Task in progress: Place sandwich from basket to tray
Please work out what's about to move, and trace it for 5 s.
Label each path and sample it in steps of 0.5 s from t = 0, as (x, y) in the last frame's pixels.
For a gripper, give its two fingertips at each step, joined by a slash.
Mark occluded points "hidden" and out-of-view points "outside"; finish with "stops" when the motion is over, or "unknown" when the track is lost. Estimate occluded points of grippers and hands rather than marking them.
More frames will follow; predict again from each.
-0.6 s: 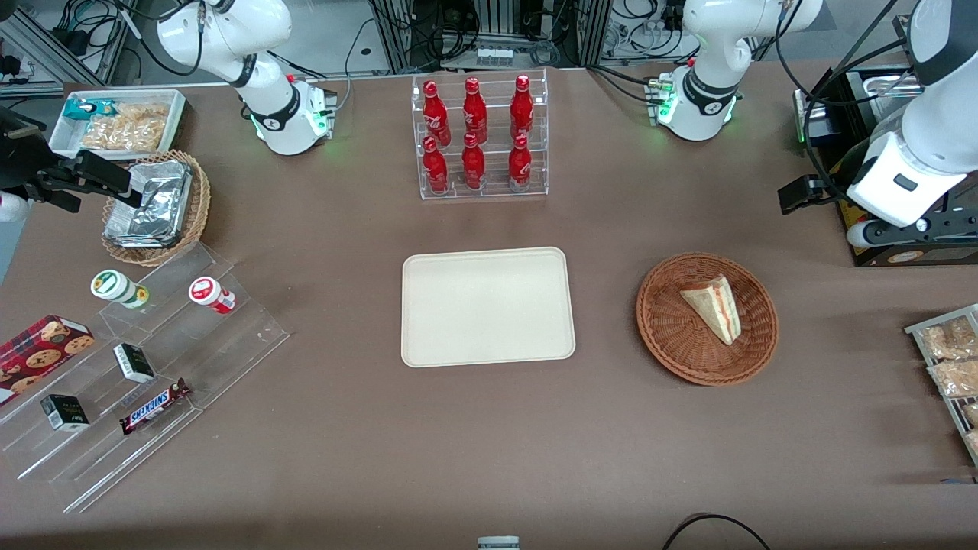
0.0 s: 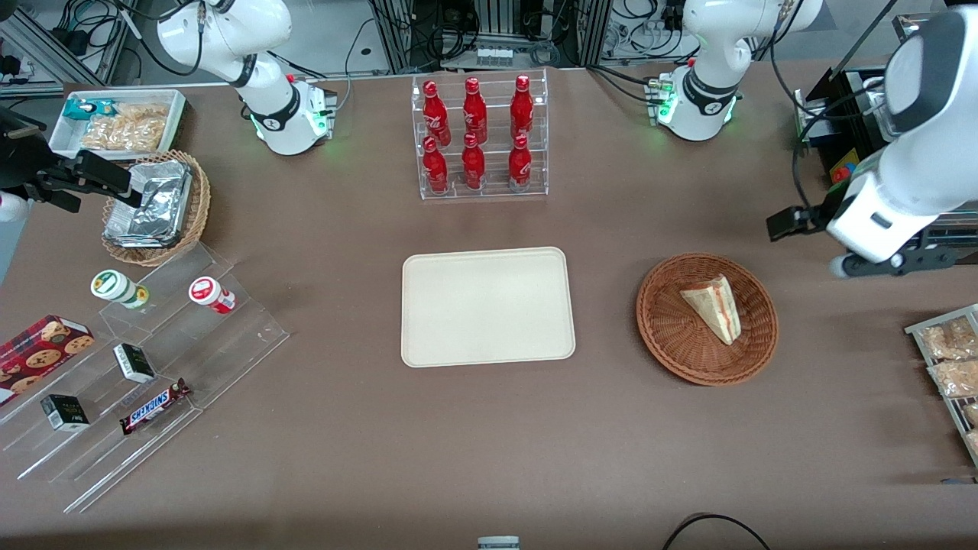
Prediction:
wrapped triangular sandwich: (714, 307) (714, 307) (714, 307) (714, 307) (714, 307) (712, 307) (709, 306) (706, 306) (667, 306) (587, 307) (523, 306)
gripper: (773, 236)/(831, 230) (736, 273)/(786, 268) (724, 286)/(768, 279) (722, 297)/(756, 275) (713, 312)/(738, 282) (702, 309)/(726, 280) (706, 304)/(717, 290) (721, 298)/(731, 289) (666, 289)/(674, 284) (579, 287)/(586, 284) (520, 288)/(526, 287)

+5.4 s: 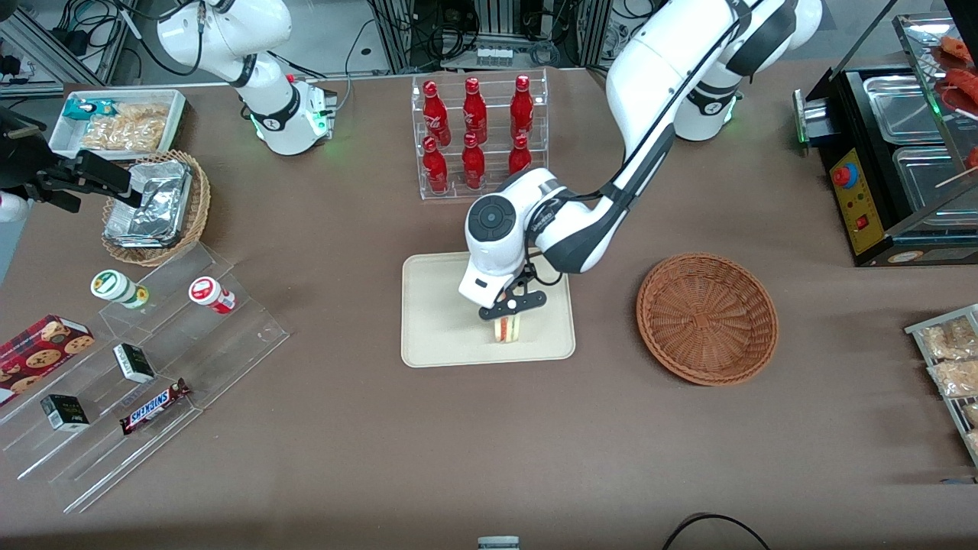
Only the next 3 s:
gripper: (502, 293)/(509, 291) (488, 290)/(494, 288) (469, 292)/(499, 285) (485, 290)/(529, 277) (559, 292)/(602, 271) (644, 287)/(692, 269) (702, 246)/(756, 235)

